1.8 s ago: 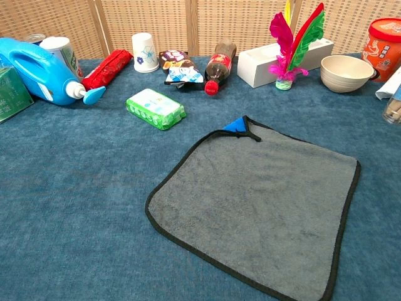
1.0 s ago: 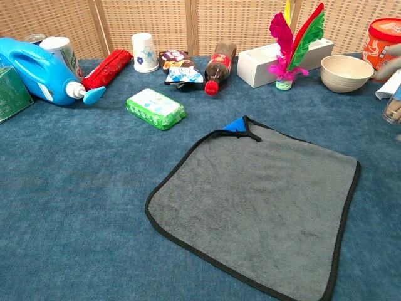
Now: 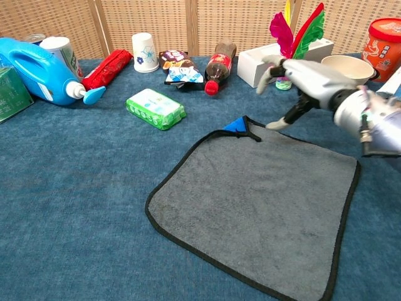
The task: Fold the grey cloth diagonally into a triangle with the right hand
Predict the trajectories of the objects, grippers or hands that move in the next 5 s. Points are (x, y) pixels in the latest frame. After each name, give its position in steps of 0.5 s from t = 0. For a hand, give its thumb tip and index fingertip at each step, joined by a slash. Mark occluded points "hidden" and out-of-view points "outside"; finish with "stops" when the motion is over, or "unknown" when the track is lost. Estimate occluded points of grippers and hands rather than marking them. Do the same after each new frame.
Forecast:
right robot hand: (267, 127)/(258, 93) (246, 134)/(236, 96) (242, 136)/(234, 103) (239, 139)/(233, 109) (235, 130)/(233, 112) (233, 129)/(232, 118) (232, 129)/(232, 123) (233, 130)/(233, 125) (235, 130)/(235, 126) (237, 136)/(236, 131) (238, 156)/(236, 151)

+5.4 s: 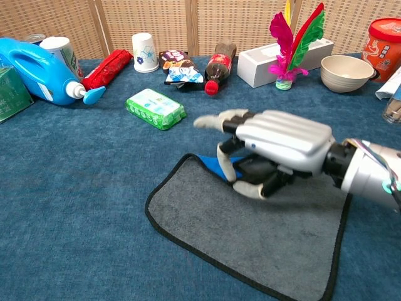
grey and blue cloth with black trim: (264, 213) (266, 216) (267, 219) (269, 221) (270, 223) (271, 224) stops
right robot hand: (235, 185)/(232, 180) (240, 205)/(237, 198) (254, 223)/(250, 217) (269, 244)/(265, 238) (278, 264)/(273, 258) (286, 278)/(280, 272) (289, 289)/(284, 283) (295, 291)/(290, 284) (298, 295)/(291, 289) (304, 299)/(297, 293) (304, 295)/(295, 295)

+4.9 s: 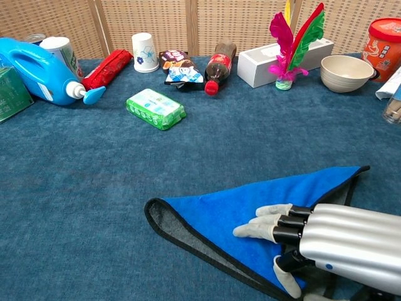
right robot hand: (305, 299)/(298, 296) (301, 282)/(284, 289) (305, 283)/(275, 285) (313, 300)/(251, 265) (310, 298)/(251, 256) (305, 280)/(260, 228) (299, 263)/(295, 240) (306, 256)/(336, 238) (312, 256)/(309, 227) (313, 241)/(281, 207) (314, 189)/(291, 170)

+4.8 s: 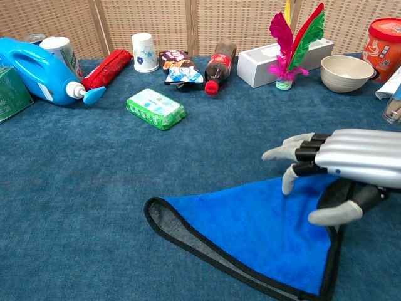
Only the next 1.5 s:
right robot hand: (310, 218)/(286, 193) (320, 156)/(298, 144) outside outside

